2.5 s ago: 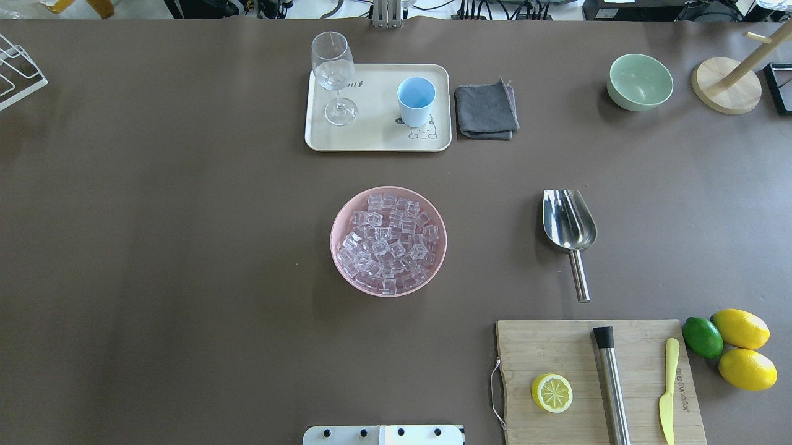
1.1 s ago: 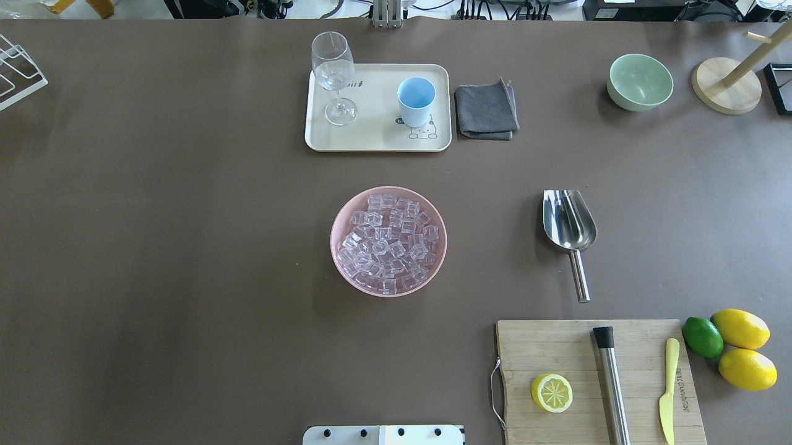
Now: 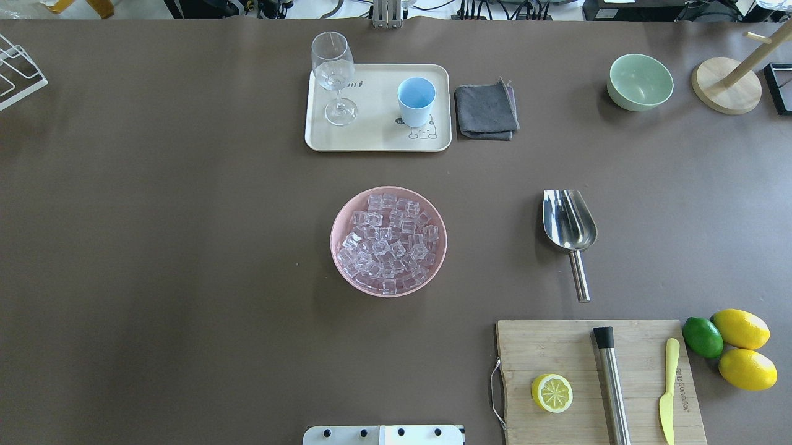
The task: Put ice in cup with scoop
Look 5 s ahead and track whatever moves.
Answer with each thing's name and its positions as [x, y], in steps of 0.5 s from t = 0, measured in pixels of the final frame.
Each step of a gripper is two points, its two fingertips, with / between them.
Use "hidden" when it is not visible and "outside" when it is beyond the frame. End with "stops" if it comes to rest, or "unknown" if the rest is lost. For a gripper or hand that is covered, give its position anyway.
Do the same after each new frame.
robot's left gripper: outside outside outside outside outside outside outside outside [23, 184]/[52, 210] [118, 212]/[135, 250] [149, 222]/[164, 264]
robot's right gripper: outside [763, 196]/outside [655, 223]/[705, 218] [591, 265]/[642, 260] [572, 274]/[621, 273] [566, 278]/[613, 279] [561, 284]/[605, 286] [564, 287]/[593, 288] [562, 287]/[592, 288] [562, 287]/[588, 288] [570, 288]/[581, 289]

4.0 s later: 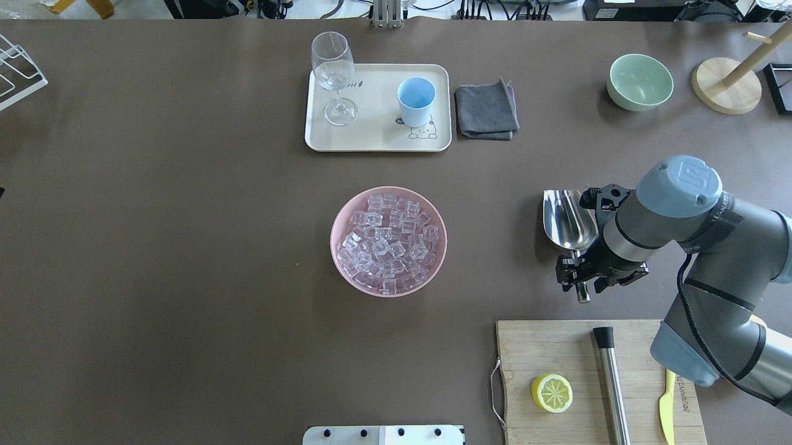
metal scoop: [572, 235] [573, 235] [574, 235] [576, 235] [589, 226] [627, 178] [612, 191] [594, 208] [574, 222] [517, 257] [494, 267]
robot's left gripper: [21, 184]/[51, 210] [117, 212]/[133, 249] [149, 222]/[164, 264] [163, 214]/[175, 257] [221, 205]/[229, 247] [260, 228]/[267, 271] [268, 239]/[275, 281] [278, 227]/[287, 269] [292, 231]/[301, 273] [302, 232]/[311, 274] [304, 231]/[310, 275]
robot's right gripper: [562, 287]/[592, 288] [562, 287]/[588, 288] [569, 288]/[581, 289] [573, 292]/[584, 292] [598, 283]/[610, 281] [647, 239]/[659, 235] [654, 253]/[665, 247] [635, 270]/[646, 262] [604, 294]/[615, 285] [572, 312]/[582, 301] [537, 316]/[546, 305]

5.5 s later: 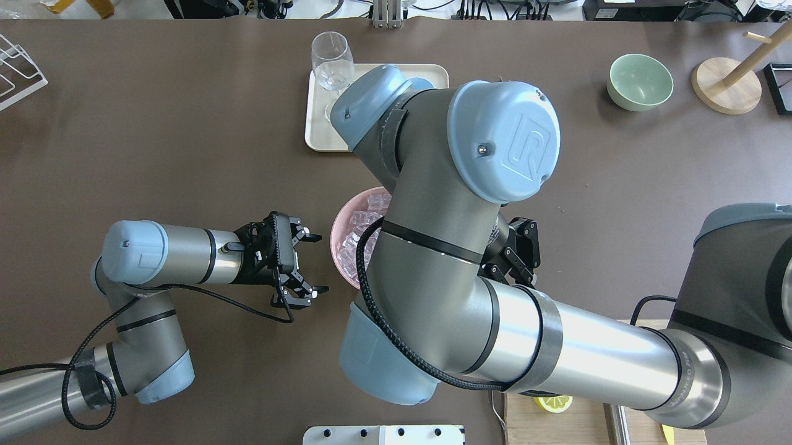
metal scoop: hidden [468, 279] [453, 271] [442, 265] [435, 261] [426, 257] [420, 255] [416, 252] [424, 251] [430, 253] [431, 253]
robot's left gripper: [316, 242]/[321, 287] [322, 251]/[327, 297] [322, 252]/[327, 298] [323, 252]/[327, 297] [321, 250]/[327, 295] [321, 256]/[330, 300] [321, 256]/[331, 300] [323, 259]/[334, 302] [322, 255]/[334, 298] [322, 252]/[335, 294] [323, 248]/[336, 291]
robot's right gripper: [524, 315]/[533, 303] [533, 305]/[540, 292] [518, 293]/[525, 280] [509, 294]/[515, 281] [501, 291]/[507, 278] [489, 285]/[494, 273] [481, 280]/[486, 269] [476, 277]/[481, 265] [486, 277]/[490, 265] [496, 280]/[500, 269] [494, 280]/[498, 269]

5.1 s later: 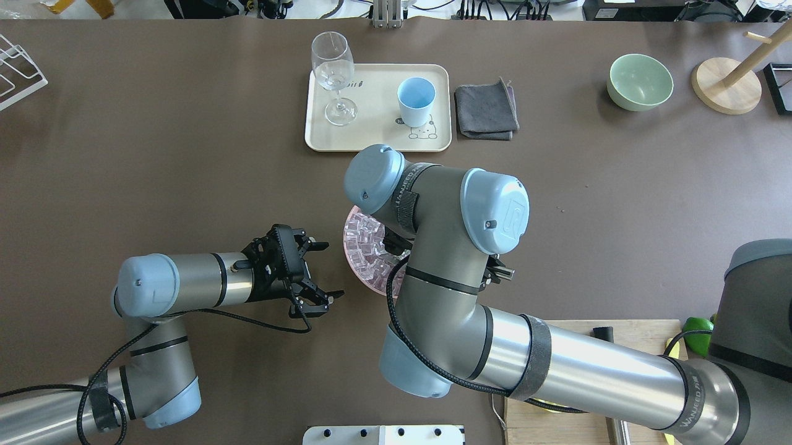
metal scoop: [431, 253] [428, 254] [427, 254] [426, 255] [426, 250] [427, 245] [435, 225] [455, 185] [496, 168] [497, 176] [482, 174]
robot's left gripper: [323, 247]/[336, 290] [324, 246]/[337, 288] [321, 241]/[333, 284] [317, 237]/[329, 280] [317, 238]/[328, 280] [317, 238]/[328, 281] [315, 238]/[326, 281] [308, 232]/[318, 275] [297, 228]/[305, 270] [268, 218]/[275, 260] [247, 210]/[253, 250]
robot's right gripper: [493, 280]/[497, 269] [493, 280]/[497, 269] [496, 281]/[499, 270] [494, 282]/[497, 271] [488, 287]/[491, 276] [486, 287]/[488, 276] [487, 270]/[492, 259] [497, 246]/[505, 237] [504, 238]/[516, 235] [498, 249]/[510, 249] [480, 240]/[492, 240]

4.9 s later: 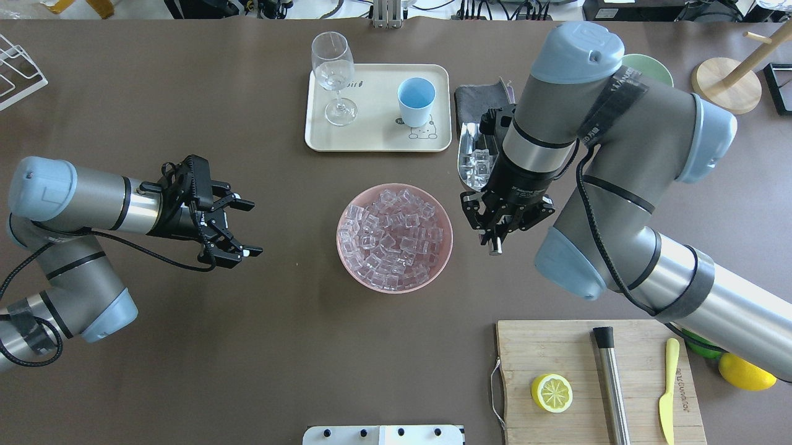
metal scoop: [484, 174] [475, 170] [453, 148] [430, 125] [412, 108] [405, 104] [405, 101] [409, 99] stops
robot's left gripper: [251, 211]/[258, 252] [188, 198]/[193, 235] [95, 152]/[98, 194] [33, 141]/[38, 180] outside outside outside outside outside outside outside
robot's right gripper: [485, 244]/[497, 244] [443, 213]/[455, 214] [405, 193]/[417, 196] [401, 166]/[413, 171] [392, 146]/[403, 152] [387, 140]/[399, 146] [390, 136]/[401, 143] [396, 134]/[407, 141] stops

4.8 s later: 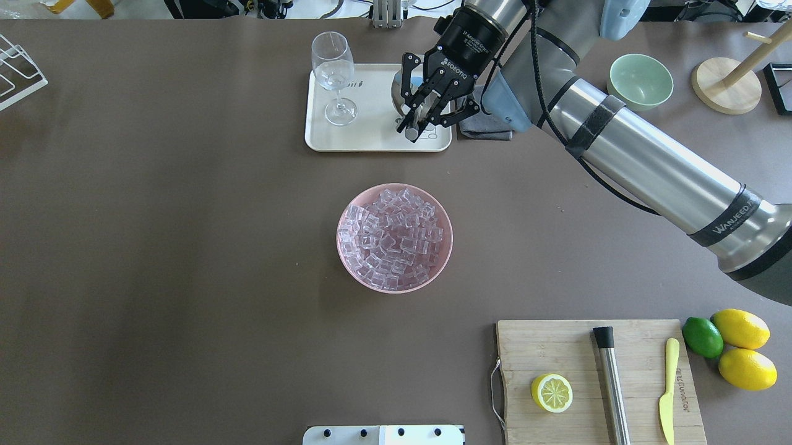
metal scoop: [412, 99] [412, 100] [432, 107] [477, 145] [526, 187] [541, 206] [555, 225] [573, 243] [574, 249] stops
robot's right gripper: [397, 134]/[408, 141] [397, 134]/[408, 142] [418, 147]/[429, 153] [477, 178]/[487, 181] [519, 245]/[529, 246] [543, 280]/[554, 281] [567, 295]/[578, 295] [573, 306]/[584, 305] [574, 308]/[585, 308] [571, 309]/[589, 308] [559, 306]/[603, 303]

